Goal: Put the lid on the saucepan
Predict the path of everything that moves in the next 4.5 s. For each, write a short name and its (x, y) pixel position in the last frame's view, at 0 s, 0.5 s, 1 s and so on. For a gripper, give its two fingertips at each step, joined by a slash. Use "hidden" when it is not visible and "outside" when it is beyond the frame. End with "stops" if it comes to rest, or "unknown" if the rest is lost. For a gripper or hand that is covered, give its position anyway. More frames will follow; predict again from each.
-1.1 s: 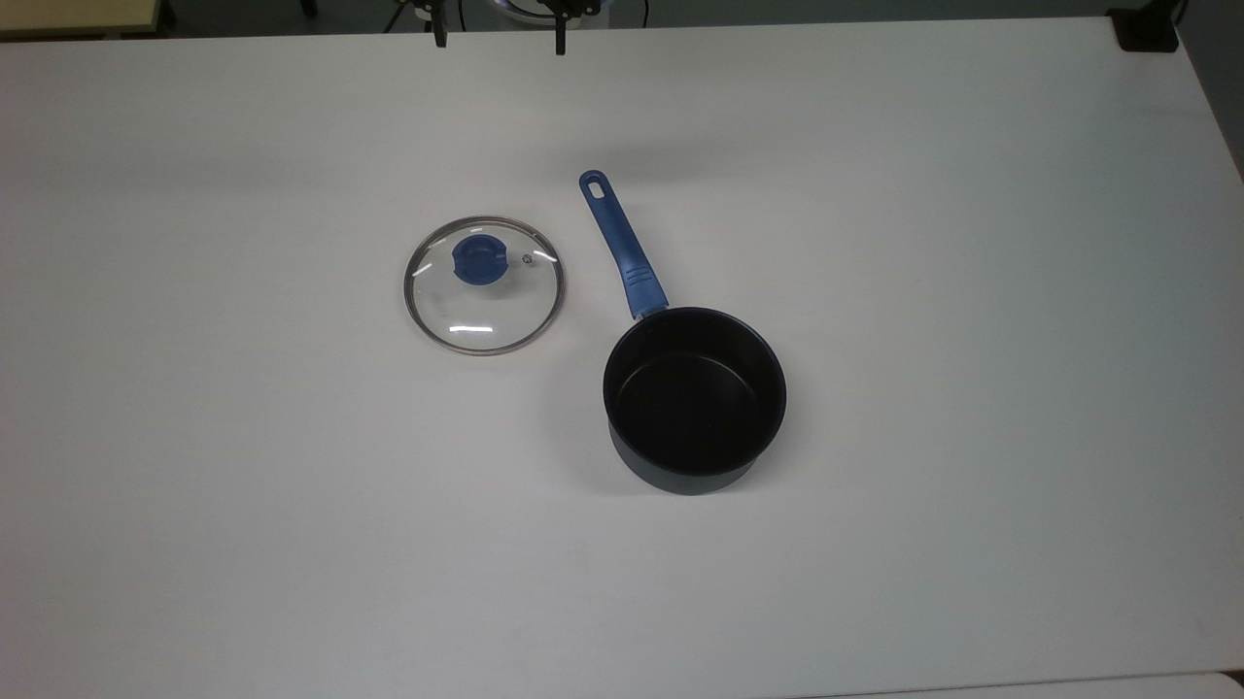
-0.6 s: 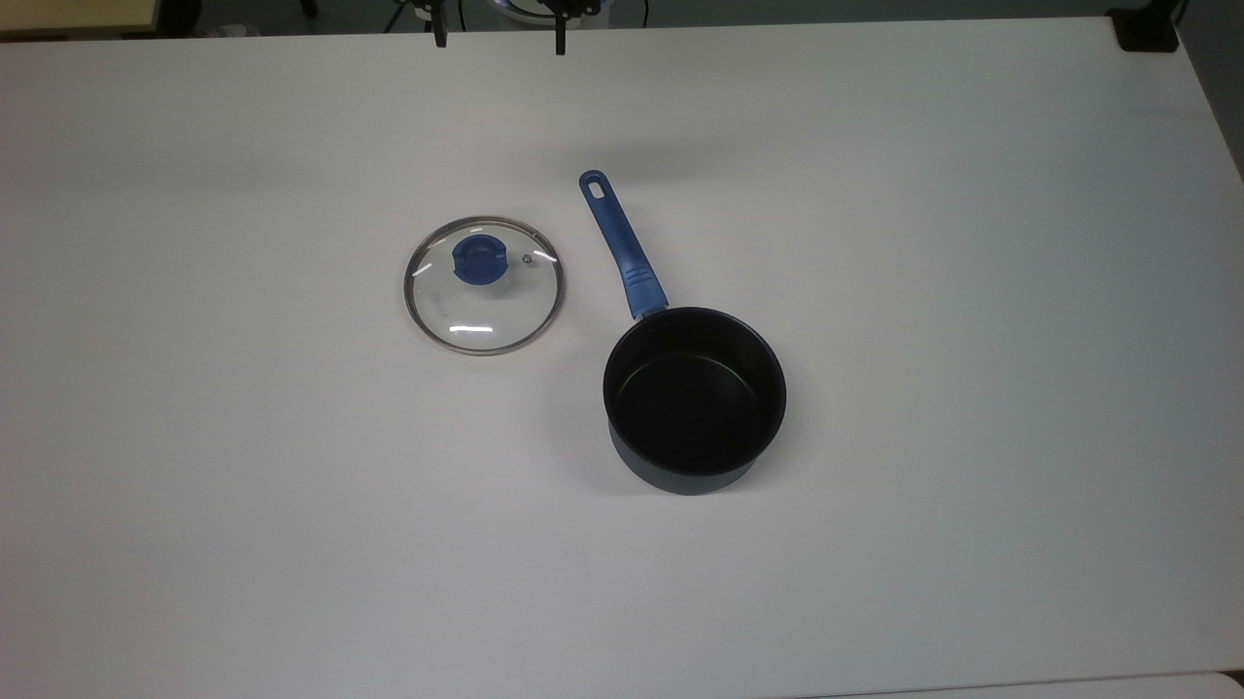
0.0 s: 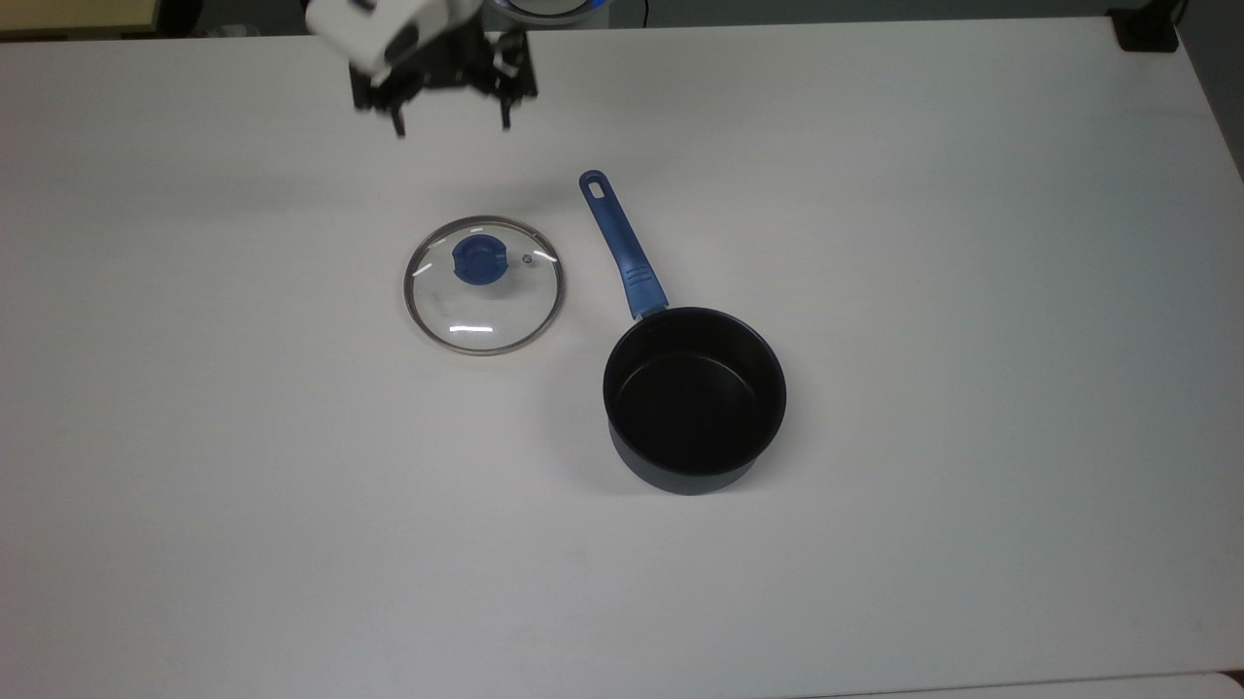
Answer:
glass lid with blue knob: (484, 284) (484, 284) (484, 284) (477, 284) (513, 305) (631, 343) (699, 372) (701, 380) stops
gripper: (408, 133)/(503, 126) (421, 237)/(506, 228) (443, 284)/(519, 274) (454, 286)/(506, 278) (432, 286)/(494, 283) (629, 335)/(692, 332) (673, 368)/(736, 364) (664, 372)/(751, 366) (599, 329)/(704, 328) (441, 114)/(551, 126)

